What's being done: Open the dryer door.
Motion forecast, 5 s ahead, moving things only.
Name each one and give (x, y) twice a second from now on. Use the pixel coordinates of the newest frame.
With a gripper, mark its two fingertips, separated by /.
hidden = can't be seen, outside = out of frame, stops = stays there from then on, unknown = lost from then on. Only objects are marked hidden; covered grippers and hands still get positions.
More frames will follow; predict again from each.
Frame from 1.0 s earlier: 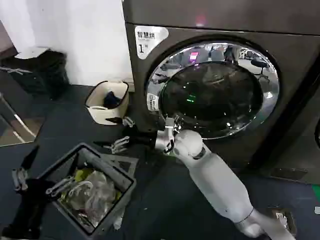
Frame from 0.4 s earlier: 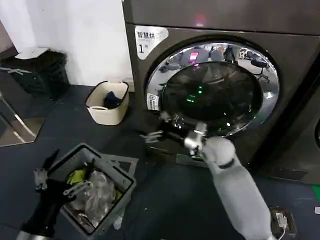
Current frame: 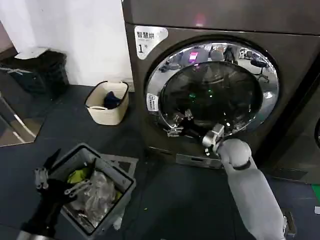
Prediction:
round chrome and glass dryer door: (213, 91) (213, 91) (213, 91) (211, 96) (213, 104) (219, 118) (224, 123) (229, 129) (247, 145) (272, 151) (297, 155)
left gripper: (61, 149)/(95, 158) (60, 149)/(95, 159) (61, 151)/(94, 159) (70, 139)/(99, 146) (92, 127)/(115, 134) (131, 119)/(146, 131) (158, 123)/(172, 140) (185, 126)/(198, 149) (213, 139)/(228, 165) (239, 146)/(253, 175) (271, 152)/(285, 182)
right gripper: (159, 127)/(176, 109) (150, 118)/(166, 102) (142, 121)/(159, 104) (148, 136)/(162, 113) (156, 164)/(166, 136) (174, 190)/(180, 155) (204, 183)/(213, 153) (235, 177)/(245, 152) (274, 170)/(285, 145) outside outside

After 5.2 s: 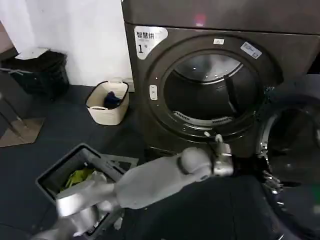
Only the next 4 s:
round chrome and glass dryer door: (306, 155) (312, 151) (317, 148) stops
left gripper: (285, 155)/(300, 184) (280, 146)/(296, 174) (281, 137)/(298, 165) (285, 133)/(304, 163) (213, 132)/(227, 158) (148, 144)/(155, 168) (99, 164)/(101, 189) (84, 171)/(81, 197) (82, 173)/(79, 199)

